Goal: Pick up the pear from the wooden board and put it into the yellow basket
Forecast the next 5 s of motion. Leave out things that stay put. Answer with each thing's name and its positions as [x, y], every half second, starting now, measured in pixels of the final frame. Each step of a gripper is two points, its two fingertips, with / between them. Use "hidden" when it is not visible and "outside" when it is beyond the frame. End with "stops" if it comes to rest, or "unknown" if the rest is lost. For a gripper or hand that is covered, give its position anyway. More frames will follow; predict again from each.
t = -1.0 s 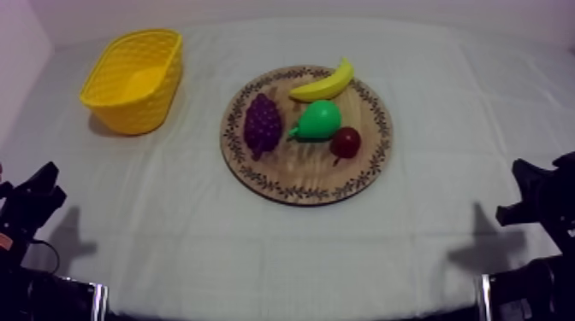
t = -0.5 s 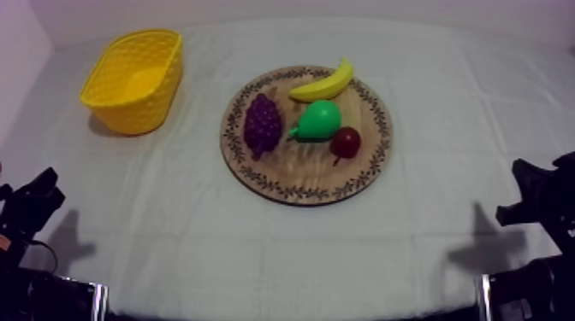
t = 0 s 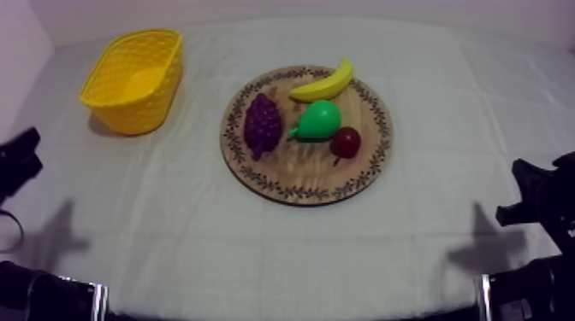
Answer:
green pear: [318, 121] [318, 121] [318, 121] [318, 121] [318, 121] [318, 121] [316, 114] [313, 107] [267, 69] [174, 9] [158, 47]
robot's left gripper: [27, 120]/[27, 120] outside [254, 19]/[254, 20] [269, 72]/[279, 79] [251, 60]/[300, 93] [272, 72]/[316, 104] [287, 93]/[328, 123] [297, 98]/[326, 121] [251, 40]/[288, 58] outside/[171, 1] [116, 56]/[149, 54]

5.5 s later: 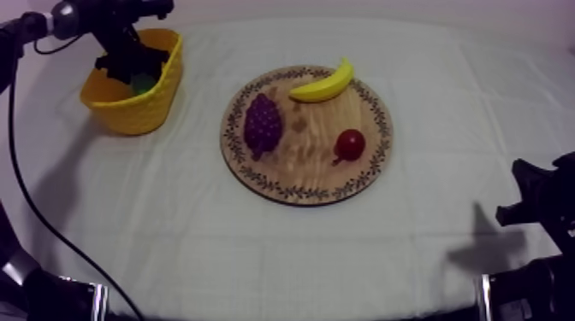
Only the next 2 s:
robot's left gripper: [129, 77]/[164, 75] [130, 67]/[137, 67] [76, 65]/[76, 65] [41, 125]/[41, 125] [51, 161]/[51, 161]

